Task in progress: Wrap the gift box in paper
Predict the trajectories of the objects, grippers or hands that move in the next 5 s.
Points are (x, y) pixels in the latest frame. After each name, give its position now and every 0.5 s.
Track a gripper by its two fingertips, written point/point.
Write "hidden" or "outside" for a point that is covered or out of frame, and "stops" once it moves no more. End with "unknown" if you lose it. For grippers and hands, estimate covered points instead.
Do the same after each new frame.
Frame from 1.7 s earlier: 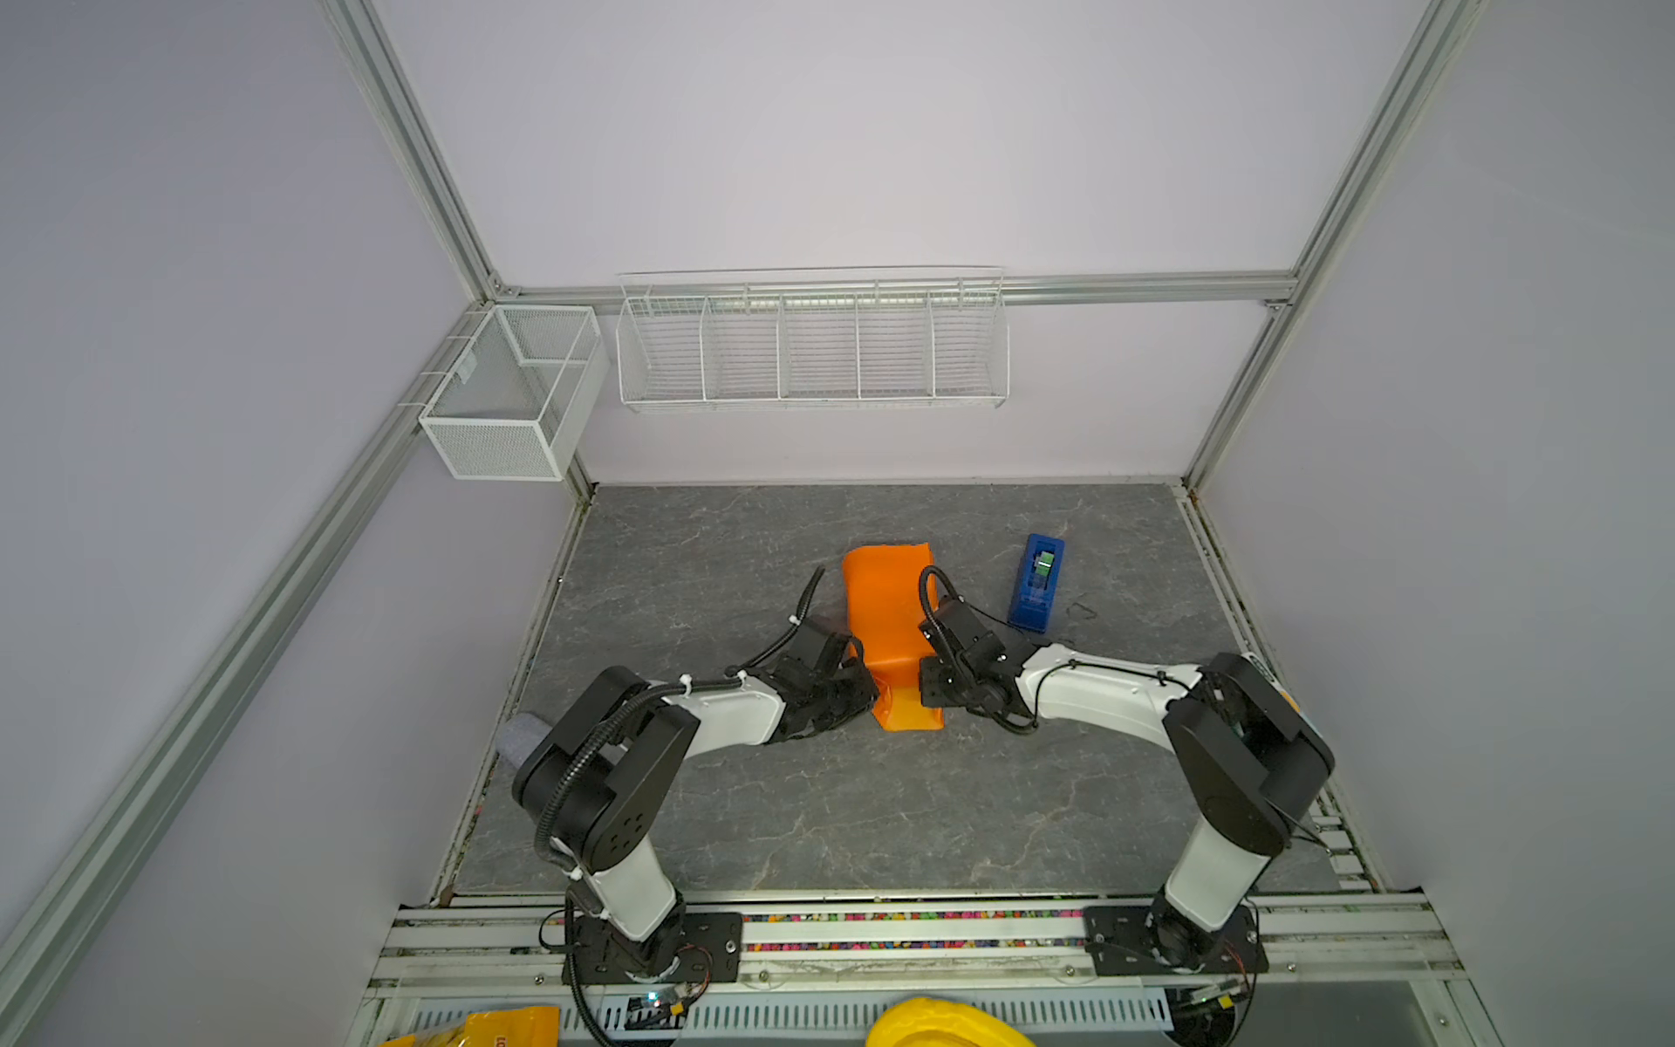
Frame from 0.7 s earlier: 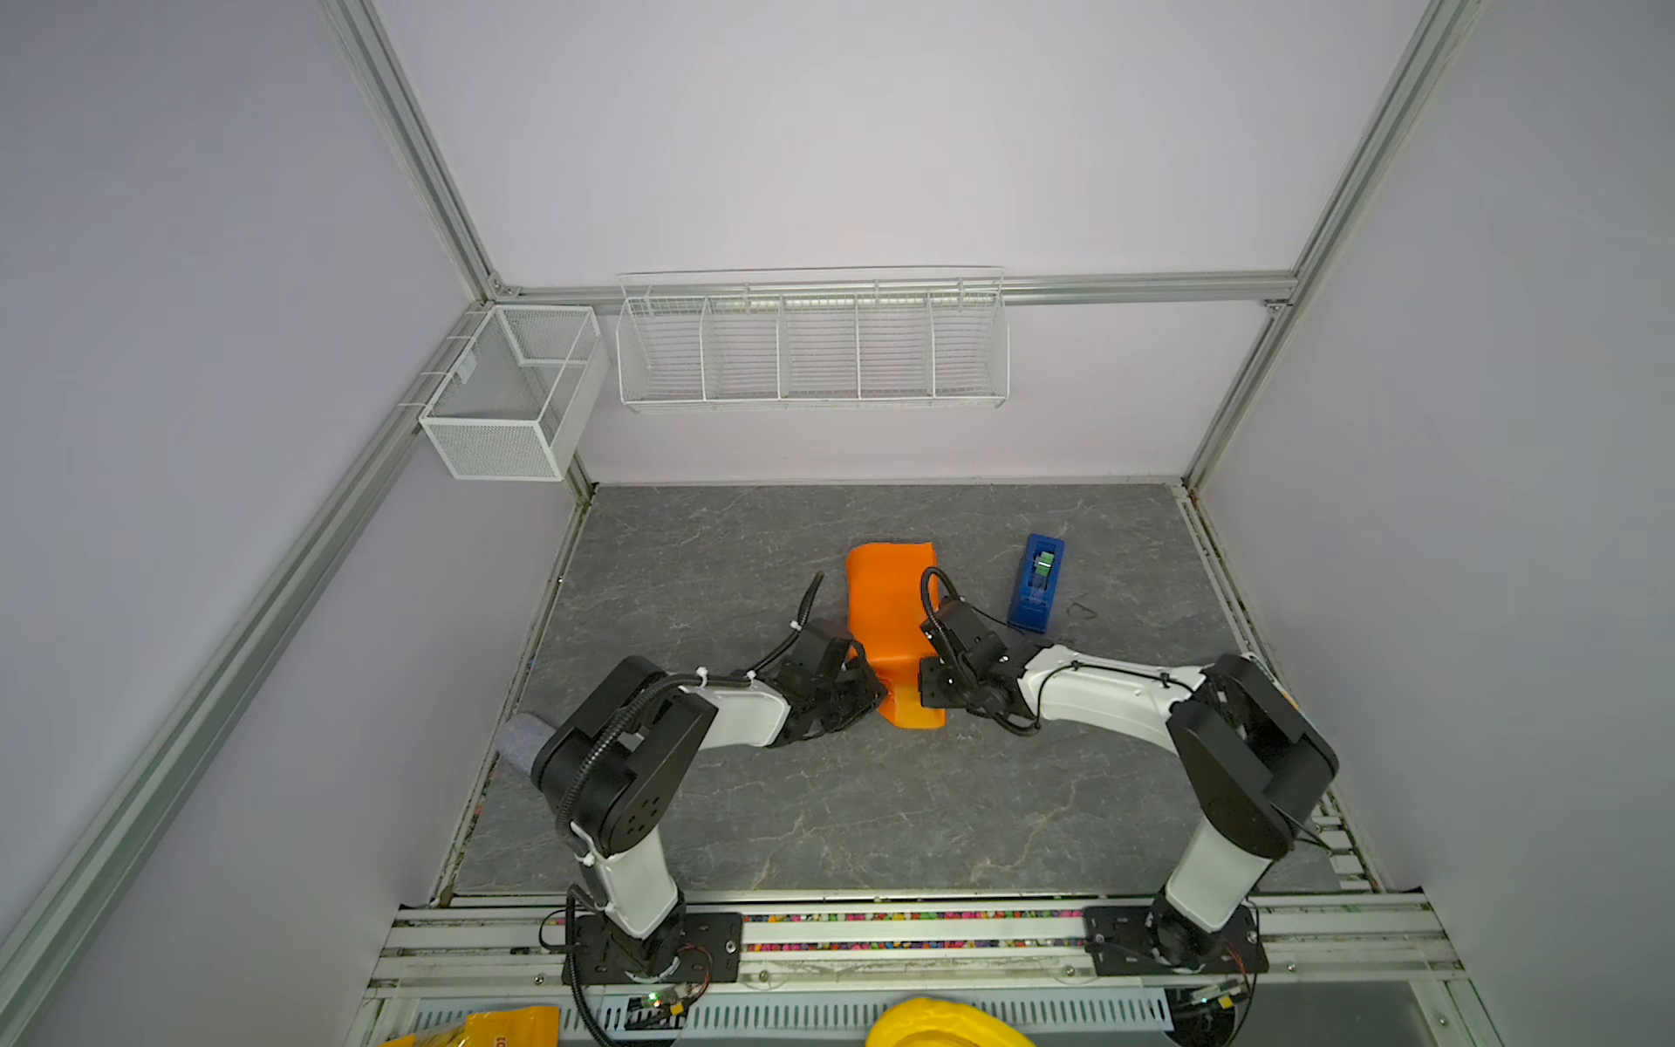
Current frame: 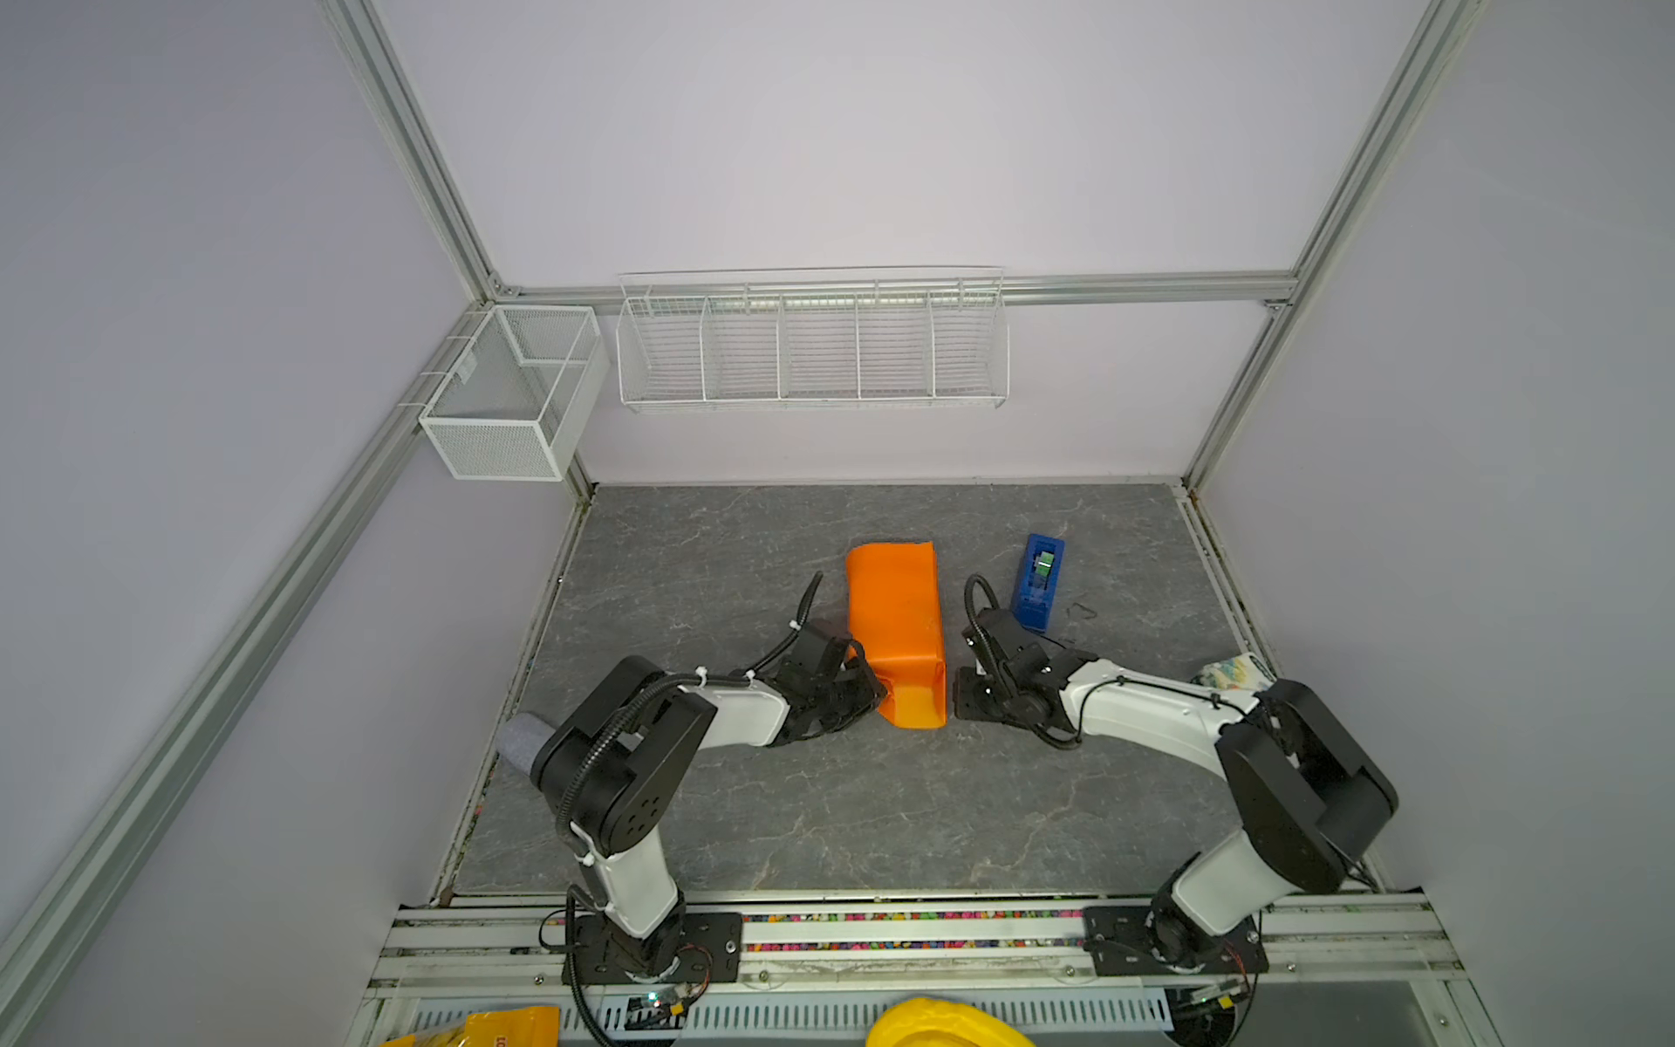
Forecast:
right gripper: (955, 715)/(955, 704) (936, 705)/(936, 694) (917, 694)/(917, 684) (901, 687)/(901, 676) stops

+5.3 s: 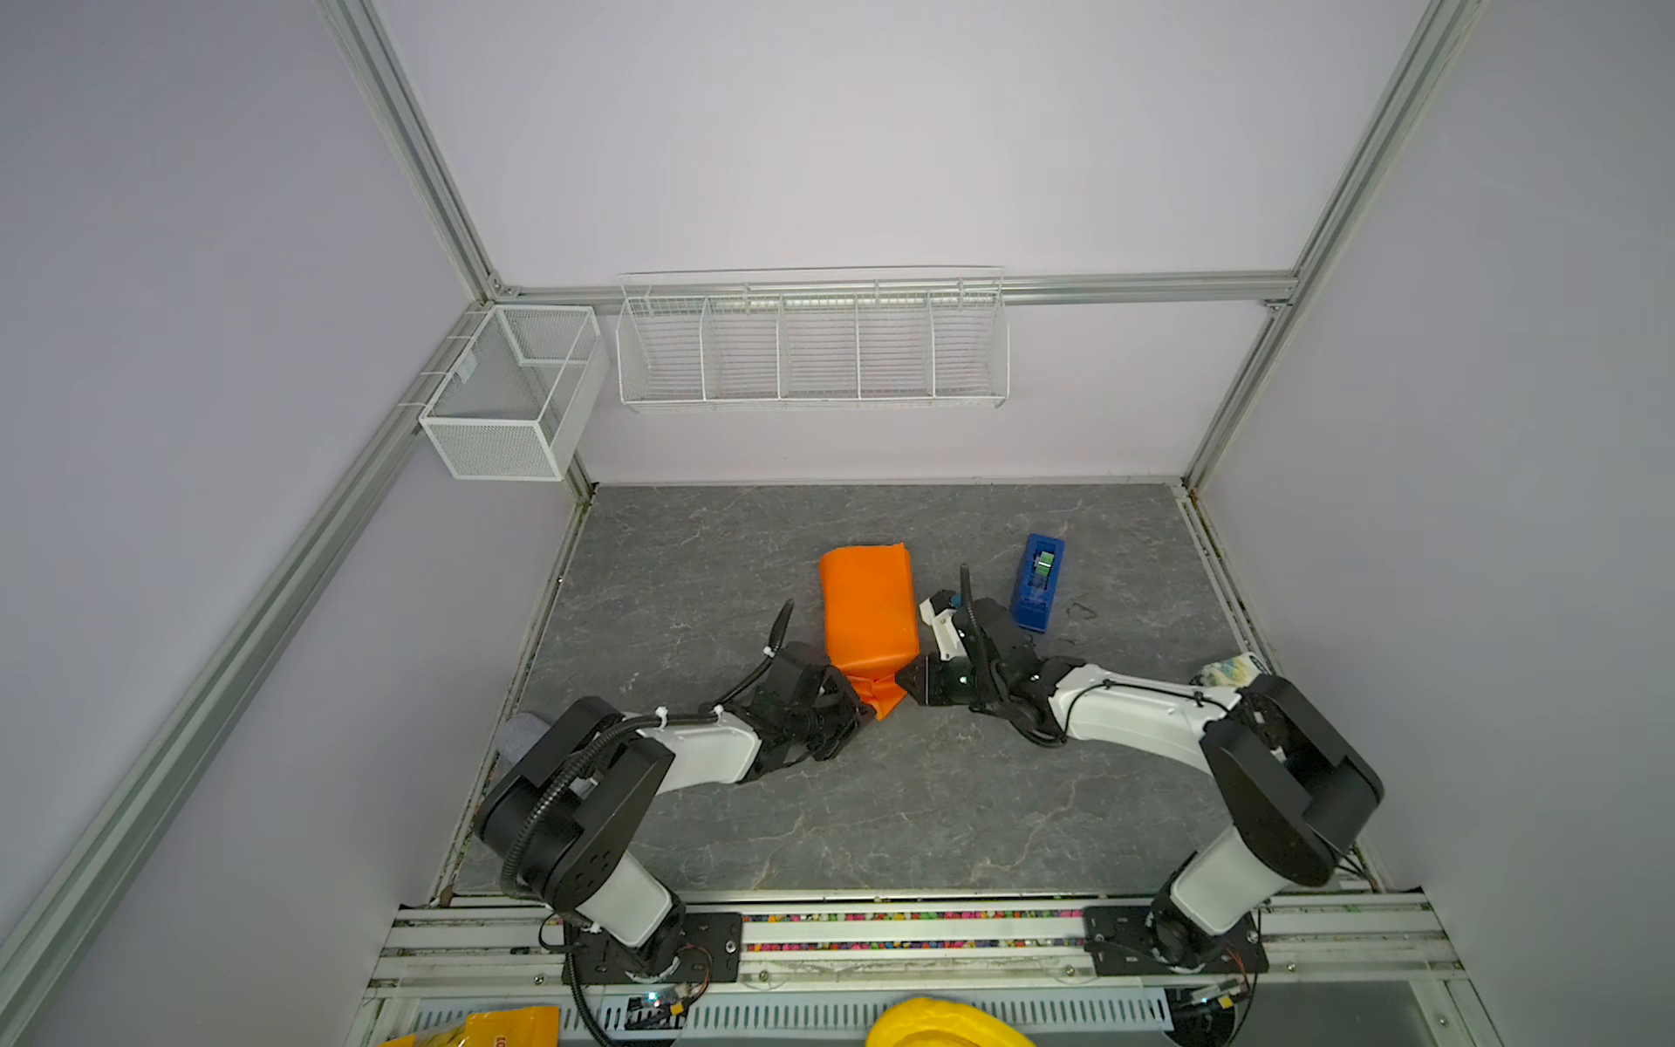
left gripper: (872, 717)/(861, 701) (861, 722)/(851, 707) (855, 718)/(848, 705) (851, 701)/(845, 691) (851, 699)/(845, 688) (849, 695)/(844, 687) (848, 692)/(843, 684) (840, 683)/(834, 671) (817, 667)/(808, 641) (806, 661)/(814, 619) (807, 679)/(838, 637)
right gripper: (898, 686)/(898, 675) (882, 654)/(879, 644) (869, 678)/(866, 668) (872, 681)/(866, 670) (879, 699)/(874, 688) stops

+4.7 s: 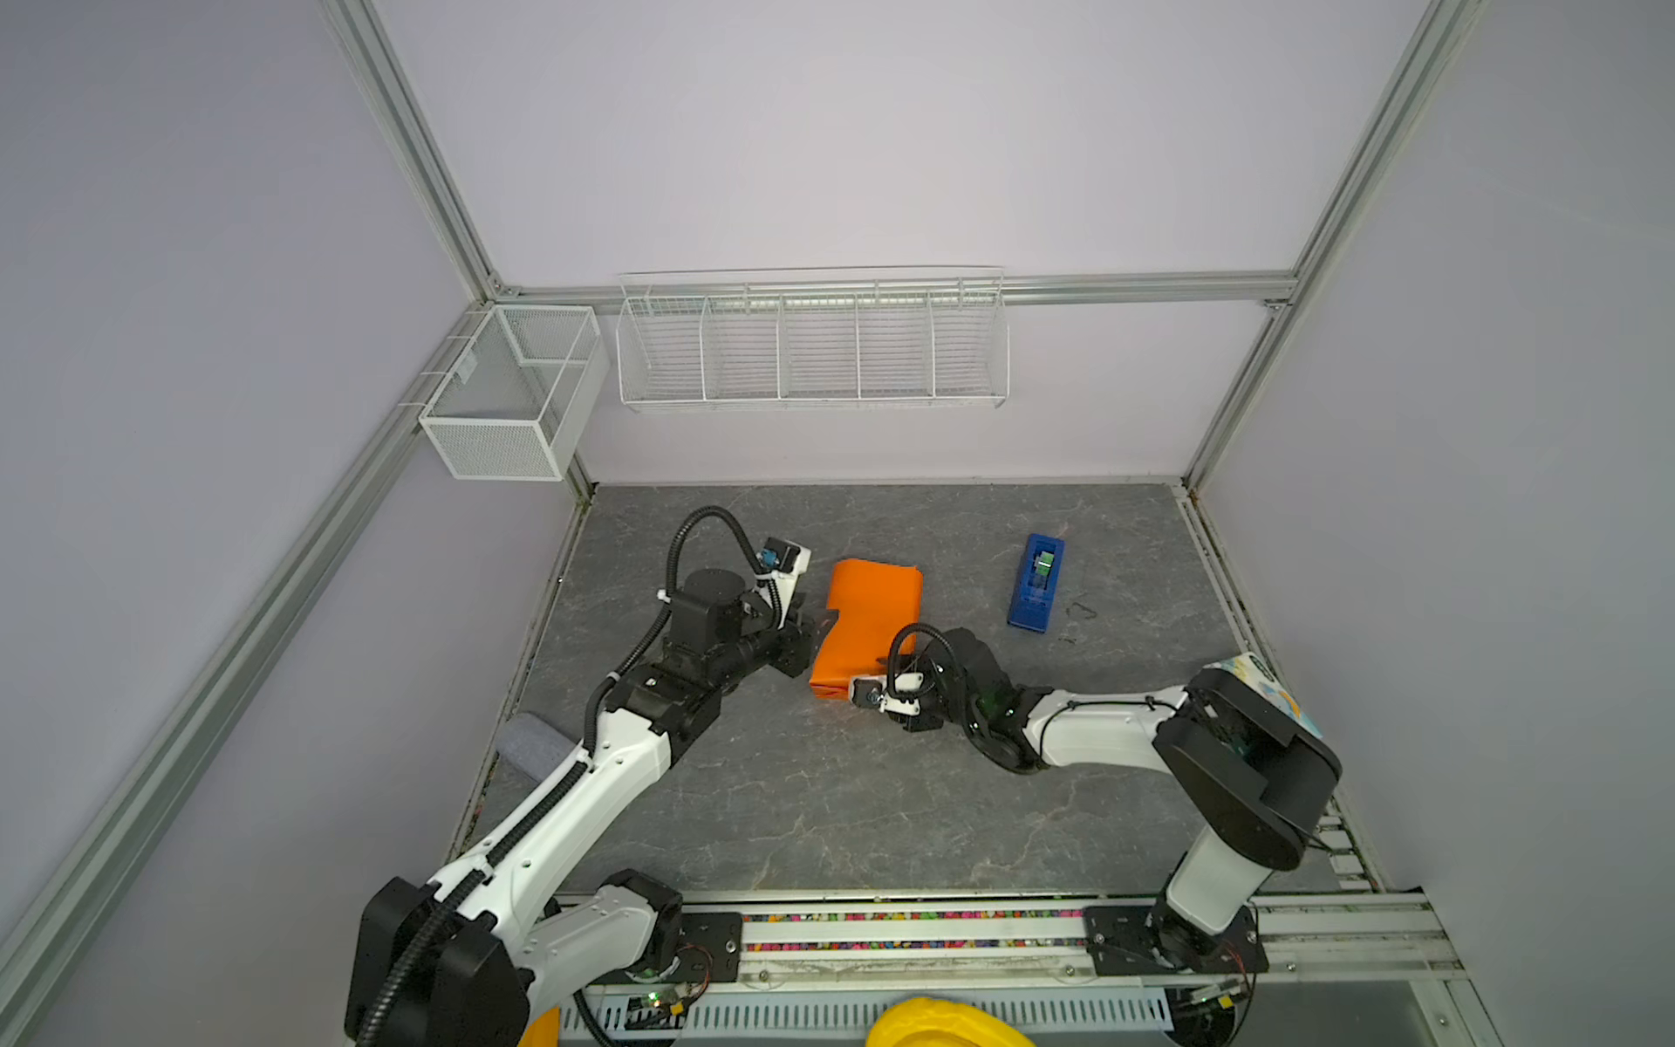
gift box in orange paper: (866, 626) (869, 626) (869, 626) (869, 626) (872, 626) (882, 628) (882, 633) (879, 633) (879, 633) (889, 644) (894, 649)
left gripper: (809, 665)/(835, 615) (806, 688)/(840, 652) (827, 717)/(835, 673) (835, 712)/(843, 673) (843, 709)/(845, 673) (837, 704)/(843, 667) (851, 704)/(853, 670) (840, 673)/(869, 633) (840, 670)/(857, 633) (858, 694)/(878, 665) (866, 704)/(887, 678)
right gripper: (866, 699)/(864, 688) (869, 699)/(866, 688) (869, 699)/(866, 688) (869, 699)/(866, 688) (869, 699)/(866, 688) (916, 688)/(913, 678) (953, 670)/(950, 660) (919, 694)/(919, 683) (904, 657)/(904, 649) (912, 665)/(912, 656) (923, 703)/(923, 692)

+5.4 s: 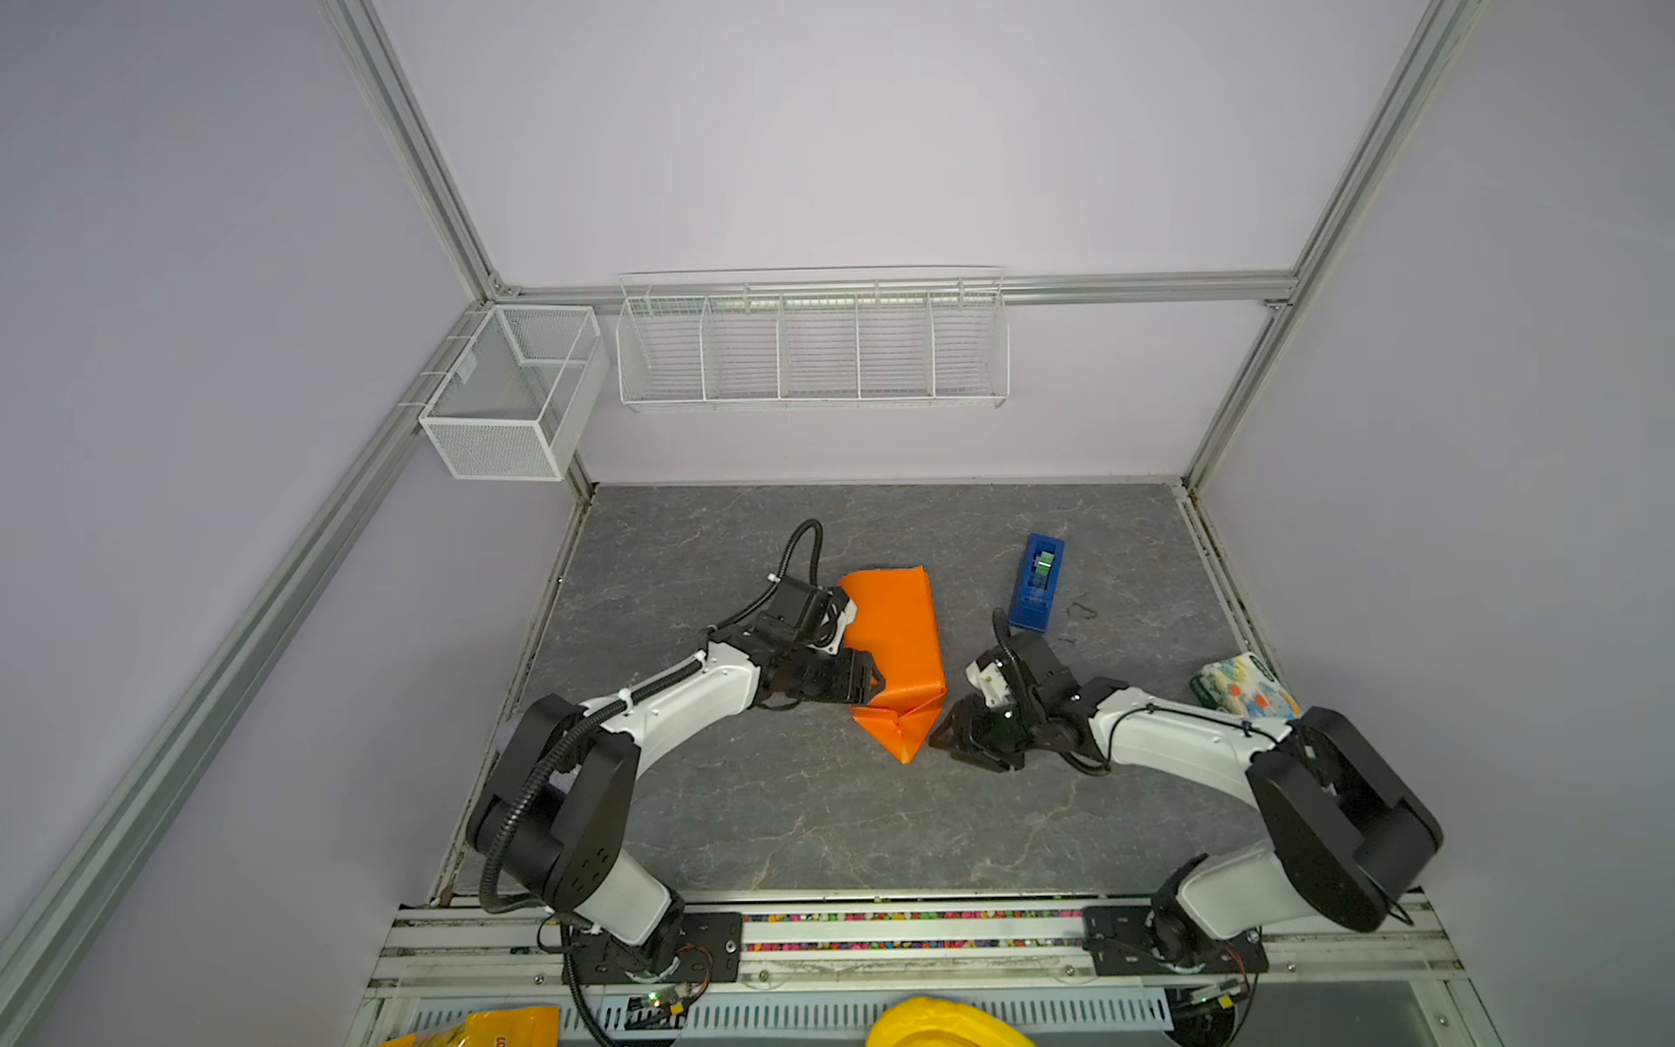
gift box in orange paper: (895, 649) (892, 649) (891, 649) (906, 657) (924, 667) (924, 664) (926, 661) (929, 658) (929, 653) stops
left gripper: (866, 704)/(887, 678) (864, 708)/(883, 682) (862, 705)/(880, 678) (880, 733)/(886, 696) (911, 778)/(900, 721) (935, 783)/(917, 708) (950, 770)/(918, 690) (955, 757)/(916, 688) (955, 749)/(916, 690) (952, 738)/(912, 695) (947, 725)/(906, 688)
right gripper: (932, 746)/(932, 736) (907, 741)/(907, 730) (908, 744)/(908, 733) (936, 748)/(936, 738) (967, 752)/(967, 741) (971, 753)/(971, 742) (971, 750)/(971, 740) (971, 747)/(971, 737) (970, 742)/(970, 732) (971, 729)/(971, 719) (984, 686)/(984, 675)

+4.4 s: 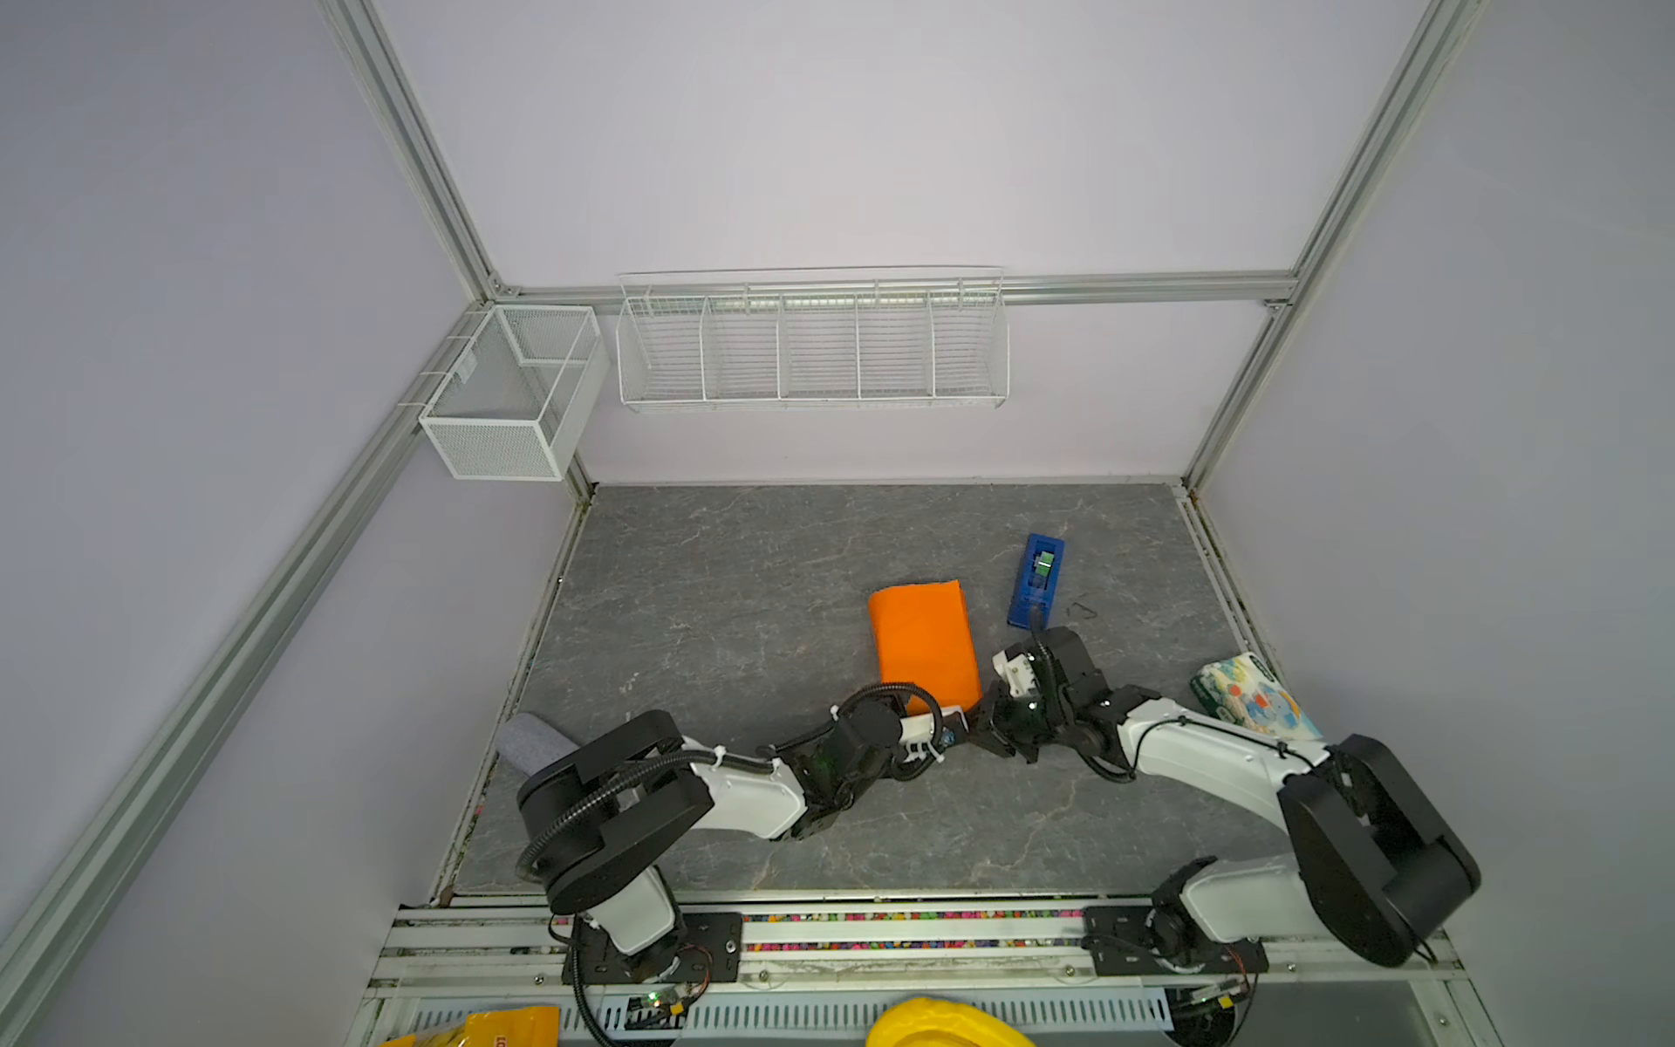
right gripper: (968, 738)/(968, 728) (981, 695)/(981, 684) (1027, 629)/(1027, 617) (1051, 588)/(1051, 576) (1036, 591)/(1036, 582) (1032, 602)/(1032, 596) (1021, 633)/(1021, 628) (1034, 649)/(1034, 644) (1001, 670)/(1001, 664) (952, 693)/(952, 687) (949, 701)/(949, 694)

